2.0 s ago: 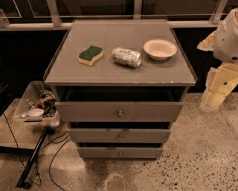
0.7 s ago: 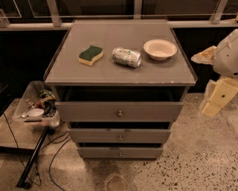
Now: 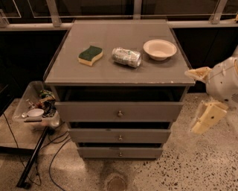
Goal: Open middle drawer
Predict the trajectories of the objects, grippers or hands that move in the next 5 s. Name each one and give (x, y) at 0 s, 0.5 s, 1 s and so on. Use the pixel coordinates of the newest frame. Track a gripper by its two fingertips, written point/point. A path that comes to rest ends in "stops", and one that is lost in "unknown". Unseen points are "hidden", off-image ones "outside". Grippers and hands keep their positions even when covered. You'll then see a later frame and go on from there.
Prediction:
robot gripper: (185, 73)/(193, 133) (182, 84)/(184, 142) (177, 89)/(178, 144) (173, 97)/(173, 149) (168, 104)/(168, 153) (168, 109)/(167, 157) (165, 115)/(165, 161) (160, 120)/(160, 164) (156, 124)/(156, 165) (154, 127)/(152, 166) (151, 126)/(149, 165)

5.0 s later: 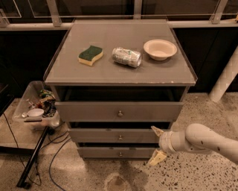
robot gripper: (151, 126)/(149, 165) (150, 126)/(147, 163) (149, 125)/(144, 161) (148, 124)/(143, 159) (146, 123)/(141, 157) (144, 122)/(140, 155) (143, 122)/(138, 154) (142, 122)/(137, 153) (141, 122)/(136, 149) (139, 125)/(136, 140) (138, 127)/(136, 137)

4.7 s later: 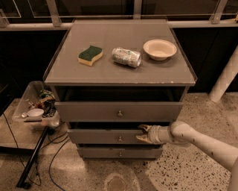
gray drawer with metal knob: (119, 134) (119, 134) (119, 135) (119, 135) (119, 136) (119, 136) (119, 137) (119, 138) (119, 140) stops
robot gripper: (138, 126)/(136, 137) (138, 127)/(136, 137) (138, 128)/(136, 138) (138, 129)/(136, 139) (138, 130)/(136, 140) (138, 131)/(136, 140) (138, 132)/(137, 142) (140, 135)/(138, 144) (142, 140)/(141, 148) (143, 143)/(142, 151) (143, 142)/(142, 150)

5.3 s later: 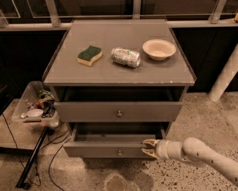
gray drawer with metal knob: (119, 141) (119, 141) (119, 141) (119, 141) (119, 141) (119, 141) (119, 141) (119, 143) (119, 145) stops
robot gripper: (142, 142)/(142, 150) (144, 139)/(141, 160) (145, 135)/(142, 163) (145, 134)/(142, 166) (146, 133)/(143, 169) (146, 133)/(142, 170) (145, 135)/(141, 166) (144, 143)/(141, 159) (143, 147)/(141, 159) (144, 148)/(142, 160) (144, 150)/(142, 162)

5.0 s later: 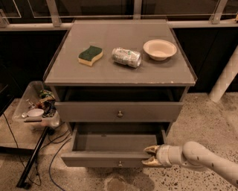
gray drawer with metal knob: (119, 146) (119, 146) (119, 147) (119, 147) (119, 148) (118, 149) (118, 149) (118, 149) (119, 150) (118, 150) (118, 151)
robot gripper: (144, 150)/(142, 162) (144, 150)/(142, 162) (145, 151)/(143, 162) (145, 152)/(143, 164) (145, 154)/(144, 167) (146, 155)/(144, 168) (146, 156)/(144, 168) (146, 154)/(144, 167) (147, 157)/(144, 169) (146, 158)/(144, 170) (146, 160)/(144, 173)

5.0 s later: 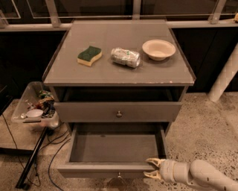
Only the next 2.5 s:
robot gripper: (146, 160)/(144, 173) (147, 161)/(145, 174) (147, 163)/(145, 176) (147, 163)/(145, 176) (147, 162)/(145, 178) (148, 160)/(145, 181)

